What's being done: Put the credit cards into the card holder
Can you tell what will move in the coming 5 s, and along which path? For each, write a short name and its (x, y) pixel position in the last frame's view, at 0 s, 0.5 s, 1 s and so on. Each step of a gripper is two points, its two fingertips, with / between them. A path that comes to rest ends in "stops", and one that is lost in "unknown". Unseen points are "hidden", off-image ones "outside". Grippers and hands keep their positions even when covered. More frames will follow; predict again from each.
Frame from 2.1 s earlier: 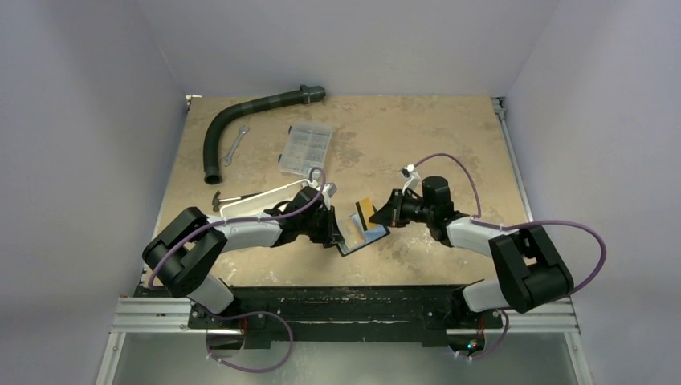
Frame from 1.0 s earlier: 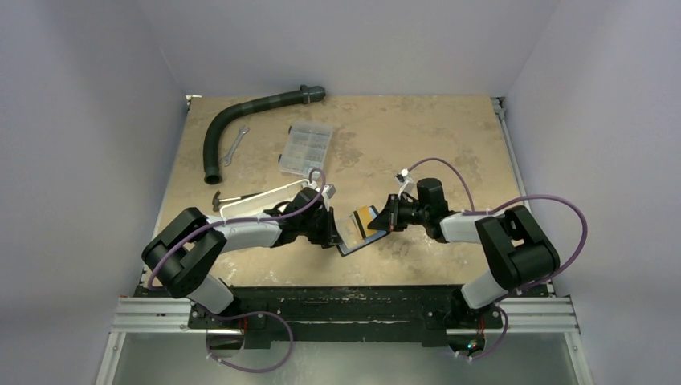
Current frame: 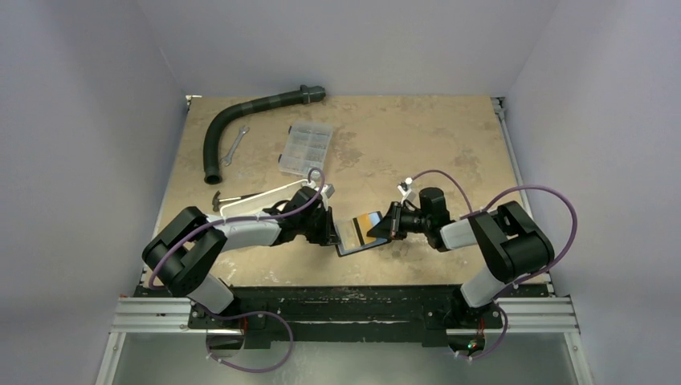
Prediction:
orange card with black stripe: (364, 230) (364, 230) (363, 231) (362, 232) (357, 233) (356, 233) (356, 233) (355, 233) stops

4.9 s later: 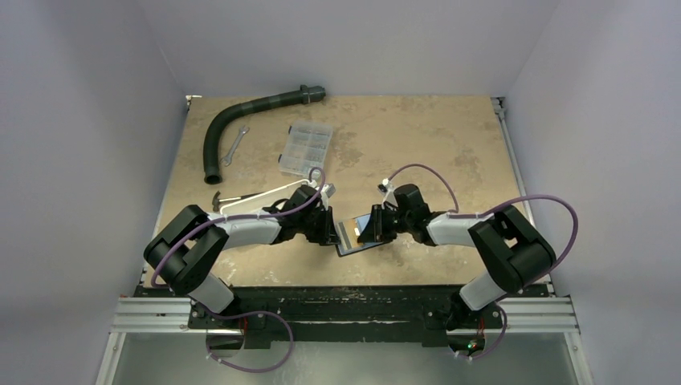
gold credit card: hidden hidden hidden hidden hidden hidden (311, 191) (320, 192) (334, 195) (349, 233) (351, 237)
robot's left gripper: (338, 241)/(339, 241) (333, 240)/(335, 240) (304, 191)/(327, 192) (293, 194)/(321, 189) (302, 202)/(327, 195) (309, 197)/(322, 193) (310, 194)/(314, 193) (303, 189)/(305, 189) (327, 196)/(328, 196) (344, 236)/(345, 236) (343, 242)/(344, 241)
robot's right gripper: (357, 240)/(360, 240) (360, 233)/(367, 233) (367, 223)/(376, 222) (370, 228)/(379, 227) (370, 230)/(379, 229) (370, 230)/(379, 228) (370, 230)/(379, 228) (370, 230)/(379, 229) (366, 230)/(373, 230) (374, 233)/(375, 233) (374, 233)/(374, 233)

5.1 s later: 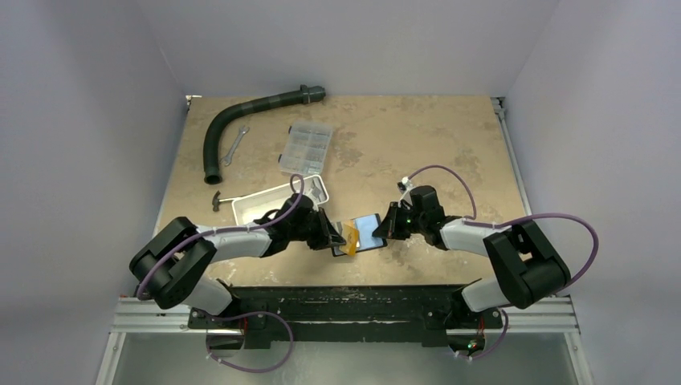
robot's left gripper: (344, 242)/(345, 241) (347, 240)/(348, 239) (348, 235)/(349, 234) (350, 234)/(352, 234) (352, 235)/(353, 234) (355, 235)/(356, 235) (355, 238)/(368, 232) (352, 237)/(373, 233) (358, 234)/(379, 233) (354, 234)/(374, 234) (346, 233)/(371, 235)

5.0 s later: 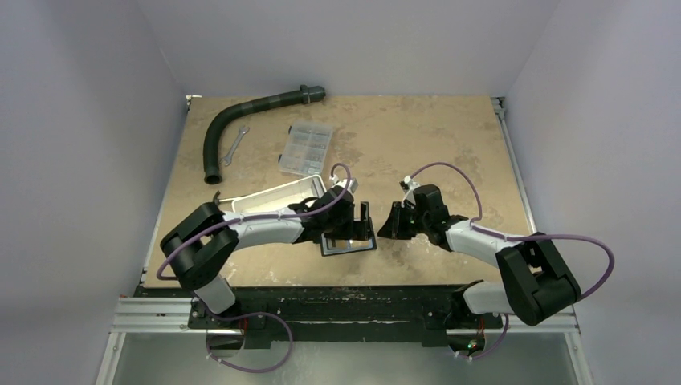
robot's left gripper: (346, 233)/(372, 235) (344, 232)/(363, 234) (346, 237)/(353, 238) (347, 239)/(348, 239) (347, 239)/(348, 239) (347, 239)/(348, 239) (347, 239)/(348, 239) (347, 239)/(348, 239) (347, 239)/(348, 239) (347, 239)/(348, 239) (330, 229)/(335, 229)
robot's right gripper: (379, 233)/(381, 233) (378, 233)/(380, 233) (371, 230)/(374, 230) (364, 236)/(368, 237) (363, 235)/(368, 236) (363, 239)/(368, 240) (362, 239)/(368, 239) (362, 240)/(368, 241) (359, 242)/(364, 242) (356, 240)/(361, 240) (347, 233)/(353, 233)

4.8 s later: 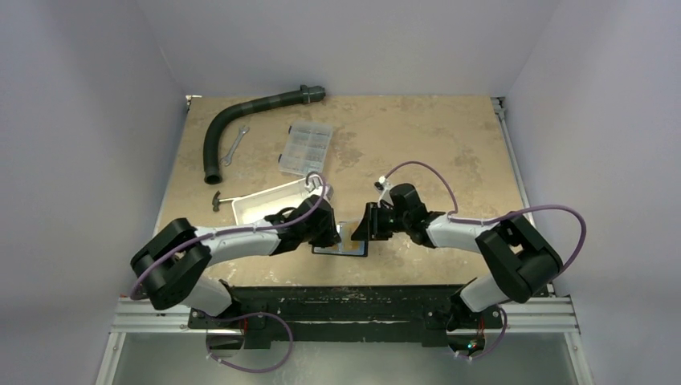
black card holder with clear sleeves: (340, 238) (340, 238) (341, 237) (347, 233) (351, 231) stops
gold credit card: (346, 237) (332, 237) (331, 236) (338, 230) (341, 226) (338, 229) stops
robot's left gripper: (337, 239)/(340, 239) (310, 217)/(316, 216) (310, 239)/(314, 240) (331, 245)/(334, 245) (321, 240)/(328, 241) (307, 228)/(315, 228) (303, 200)/(324, 199) (308, 194)/(328, 187) (314, 192)/(333, 184) (316, 198)/(334, 190) (321, 189)/(334, 184)
robot's right gripper: (352, 237)/(357, 237) (324, 235)/(333, 234) (338, 238)/(349, 235) (345, 242)/(354, 240) (339, 231)/(350, 229) (329, 234)/(336, 233) (337, 221)/(348, 217) (352, 232)/(364, 229) stops

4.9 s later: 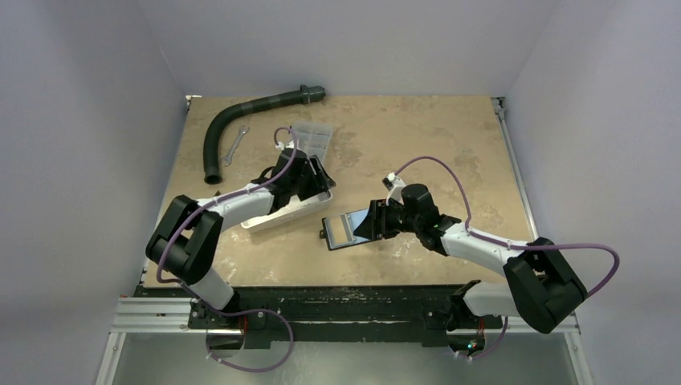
silver credit card: hidden (325, 188) (330, 189) (336, 190) (344, 193) (356, 196) (364, 206) (358, 223) stops
robot's left gripper: (320, 190)/(334, 183) (322, 186)/(327, 184) (313, 186)/(314, 186) (326, 189)/(327, 189) (338, 201)/(338, 201) (342, 206)/(343, 207) (333, 209)/(342, 209) (343, 236)/(345, 236) (337, 237)/(338, 237) stops
robot's right gripper: (355, 231)/(367, 229) (354, 232)/(366, 230) (354, 232)/(366, 230) (353, 228)/(363, 226) (355, 204)/(357, 203) (358, 206)/(358, 206) (370, 208)/(370, 208) (365, 227)/(365, 227) stops

